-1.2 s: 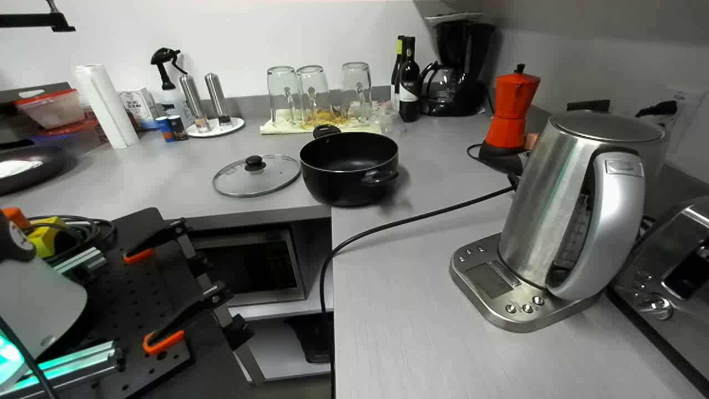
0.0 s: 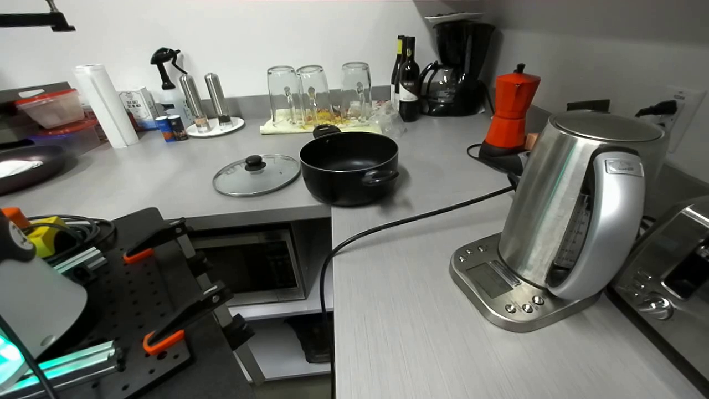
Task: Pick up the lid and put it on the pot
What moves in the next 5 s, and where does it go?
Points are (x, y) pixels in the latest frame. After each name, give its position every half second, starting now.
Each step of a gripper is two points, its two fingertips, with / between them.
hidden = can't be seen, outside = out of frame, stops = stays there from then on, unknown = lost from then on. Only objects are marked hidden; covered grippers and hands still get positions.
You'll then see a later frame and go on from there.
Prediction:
glass lid with black knob: (257, 175) (257, 175) (257, 175) (257, 175) (257, 175) (257, 175) (257, 175) (257, 175) (256, 173) (254, 168) (250, 152)
gripper: outside (276, 54)/(255, 56) (287, 104)/(261, 105) (282, 128)/(252, 128) (266, 149)/(235, 149) (263, 159)/(231, 159) (269, 159)/(238, 159) (271, 164)/(242, 164) (264, 165)/(247, 165) (262, 159)/(245, 159) (255, 142)/(238, 143)

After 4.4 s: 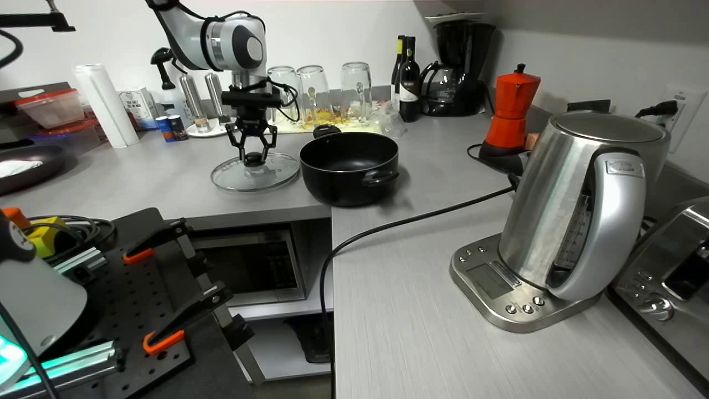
glass lid with black knob: (255, 171) (251, 155) (257, 138) (279, 117) (312, 103) (339, 103) (348, 116) (348, 134) (352, 139) (352, 142) (349, 147)
gripper: (263, 162)/(246, 162) (255, 145)/(238, 146) (260, 128)/(243, 129) (282, 105)/(265, 107) (318, 88)/(301, 89) (342, 91)/(325, 90) (351, 106)/(334, 104) (350, 124)/(334, 121) (354, 129)/(339, 126) (354, 133)/(339, 129) (352, 139)/(337, 134)

